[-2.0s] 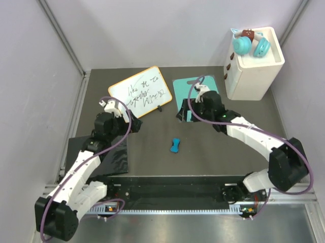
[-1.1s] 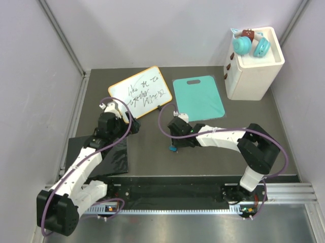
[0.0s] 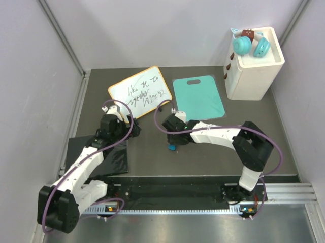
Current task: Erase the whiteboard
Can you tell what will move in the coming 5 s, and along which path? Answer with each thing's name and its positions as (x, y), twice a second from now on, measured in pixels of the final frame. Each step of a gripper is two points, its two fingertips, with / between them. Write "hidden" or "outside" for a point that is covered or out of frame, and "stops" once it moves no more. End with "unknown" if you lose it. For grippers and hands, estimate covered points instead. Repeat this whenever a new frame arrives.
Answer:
blue eraser: (173, 144) (173, 144) (174, 141) (173, 127) (168, 114) (160, 109) (157, 97) (152, 90) (142, 95) (133, 101) (143, 98)
robot's left gripper: (125, 133)/(139, 129) (125, 134)/(140, 130) (118, 132)/(132, 126) (116, 121)/(129, 114) (120, 117)/(129, 112) (125, 115)/(127, 114) (127, 114)/(128, 113) (128, 112)/(129, 111) (127, 114)/(128, 113) stops
robot's right gripper: (169, 141)/(177, 142) (170, 142)/(176, 142) (173, 139)/(175, 139) (173, 122)/(175, 122) (165, 111)/(167, 110) (158, 106)/(160, 106) (157, 95)/(159, 95) (153, 88)/(154, 88) (137, 95)/(139, 94) (131, 102)/(133, 101) (142, 95)/(144, 95)

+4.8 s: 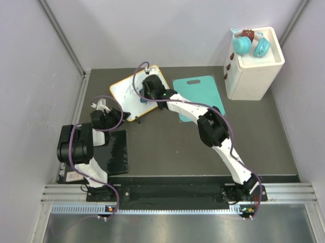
blue eraser: (143, 97) (142, 101) (166, 92) (146, 104) (146, 103) (156, 96) (155, 95) (143, 104) (158, 95) (163, 90) (147, 101)
robot's right gripper: (143, 94)/(145, 94) (142, 99)/(143, 99) (165, 90)/(167, 91) (144, 102)/(146, 102) (145, 102)/(147, 102) (160, 91)/(161, 91) (154, 93)/(156, 94) (139, 104)/(140, 105) (160, 92)/(162, 93) (166, 86)/(168, 87) (152, 93)/(154, 94)

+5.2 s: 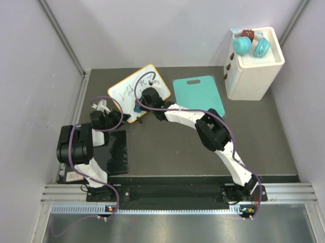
yellow-framed whiteboard: (139, 93) (139, 93) (138, 93) (136, 92) (135, 92) (136, 91) (136, 94) (136, 96) (135, 98) stops
blue eraser: (139, 106) (142, 103) (151, 96) (150, 89) (132, 94) (123, 102) (126, 97) (132, 91) (140, 90) (134, 102) (125, 111)
robot's left gripper: (128, 116)/(129, 115) (128, 116)/(129, 115) (128, 116)/(129, 115) (127, 116)/(128, 115) (127, 116)/(128, 115) (129, 116)/(131, 115) (132, 120)/(133, 119) (137, 125)/(139, 125) (139, 128)/(140, 127) stops
robot's right gripper: (138, 103)/(140, 104) (144, 101)/(146, 101) (155, 90)/(156, 90) (149, 87)/(151, 87) (130, 88)/(132, 88) (120, 102)/(122, 102) (122, 96)/(124, 95) (134, 87)/(135, 87) (138, 88)/(140, 89) (132, 103)/(134, 103) (118, 112)/(119, 112)

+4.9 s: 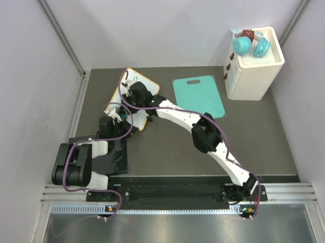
blue eraser: (124, 112) (128, 103) (144, 92) (144, 94) (144, 94) (144, 95) (144, 95) (144, 96) (144, 96) (144, 96) (141, 97)
robot's left gripper: (137, 130)/(138, 129) (142, 135)/(142, 135) (141, 134)/(141, 134) (115, 124)/(126, 121) (107, 120)/(112, 114) (115, 122)/(117, 116) (117, 116)/(119, 111) (100, 106)/(107, 102) (109, 112)/(114, 106) (118, 104)/(118, 104) (119, 104)/(119, 104)
robot's right gripper: (119, 113)/(120, 113) (127, 101)/(129, 101) (143, 92)/(145, 92) (143, 93)/(144, 93) stops

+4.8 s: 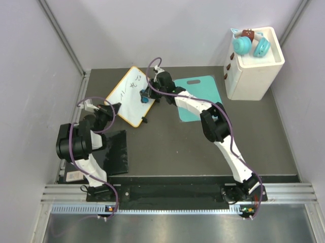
blue eraser: (145, 97) (137, 96) (125, 98) (121, 99) (121, 101) (121, 103) (126, 96) (136, 85) (144, 81) (135, 83) (135, 78)
robot's left gripper: (119, 104)/(119, 103) (119, 106)/(119, 106) (119, 107)/(119, 107) (119, 108)/(119, 108) (119, 108)/(119, 108) (120, 109)/(120, 109) (120, 109)/(120, 109) (120, 111)/(120, 110) (123, 113)/(123, 113) (125, 115)/(125, 115) (126, 115)/(126, 114)
robot's right gripper: (143, 95)/(144, 95) (139, 95)/(141, 95) (121, 98)/(122, 97) (119, 99)/(121, 98) (119, 100)/(120, 99) (120, 104)/(122, 103) (122, 97)/(124, 96) (132, 85)/(134, 85) (144, 79)/(146, 80) (133, 82)/(134, 82) (131, 78)/(133, 78)

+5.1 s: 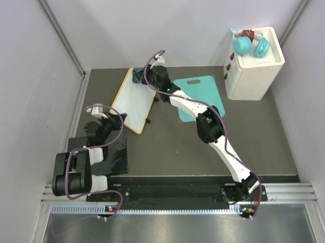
yellow-framed whiteboard: (133, 101) (133, 101) (133, 101) (132, 101) (132, 101) (134, 101) (137, 100) (140, 100) (143, 100) stops
blue eraser: (136, 76) (141, 73) (134, 81) (126, 92) (126, 95) (138, 84) (162, 90) (165, 98) (171, 98) (170, 96) (158, 101)
robot's left gripper: (126, 114)/(126, 114) (126, 115)/(127, 115) (126, 115)/(127, 115) (126, 115)/(126, 115) (126, 115)/(126, 115) (127, 115)/(127, 115) (130, 115)/(130, 115) (131, 116)/(132, 116) (134, 116)/(134, 116) stops
robot's right gripper: (135, 74)/(137, 74) (139, 71)/(141, 72) (133, 79)/(135, 79) (123, 94)/(125, 93) (122, 96)/(124, 95) (138, 80)/(140, 80) (159, 89)/(161, 90) (164, 94)/(166, 95) (171, 96)/(173, 97) (169, 93)/(171, 94) (154, 100)/(156, 100)

